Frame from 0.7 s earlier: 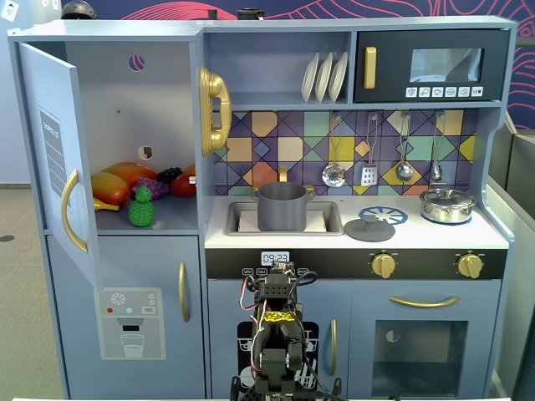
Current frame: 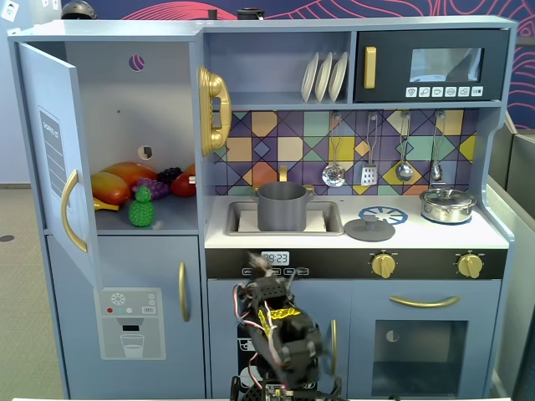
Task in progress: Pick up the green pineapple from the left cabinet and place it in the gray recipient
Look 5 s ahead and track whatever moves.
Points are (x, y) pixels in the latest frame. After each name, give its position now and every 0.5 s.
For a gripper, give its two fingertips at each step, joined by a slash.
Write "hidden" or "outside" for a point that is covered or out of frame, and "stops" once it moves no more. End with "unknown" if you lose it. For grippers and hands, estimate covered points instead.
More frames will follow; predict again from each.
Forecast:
green toy pineapple: (141, 208) (141, 208) (141, 208) (141, 208) (142, 208) (143, 206) (165, 191) (217, 166) hidden hidden hidden
black robot gripper: (250, 267)/(257, 266) (207, 252)/(226, 246) (165, 236)/(195, 226) (129, 223)/(168, 210) (122, 222)/(159, 210) (126, 213)/(155, 208) (148, 201)/(178, 195) (229, 181)/(256, 177) (266, 187)/(293, 187) (260, 190)/(293, 188) (261, 217)/(289, 215)

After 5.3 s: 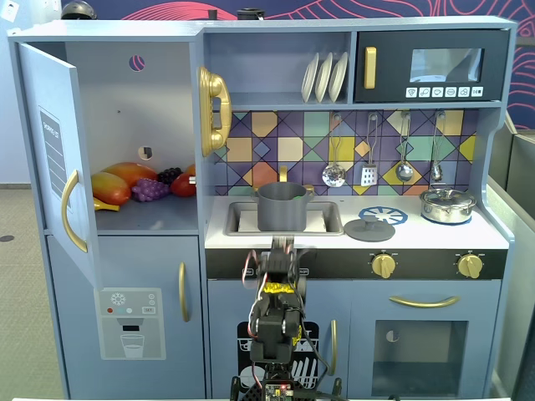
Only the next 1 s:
black robot gripper: (269, 255)/(282, 255) (272, 270)/(278, 270) (272, 271)/(278, 271)

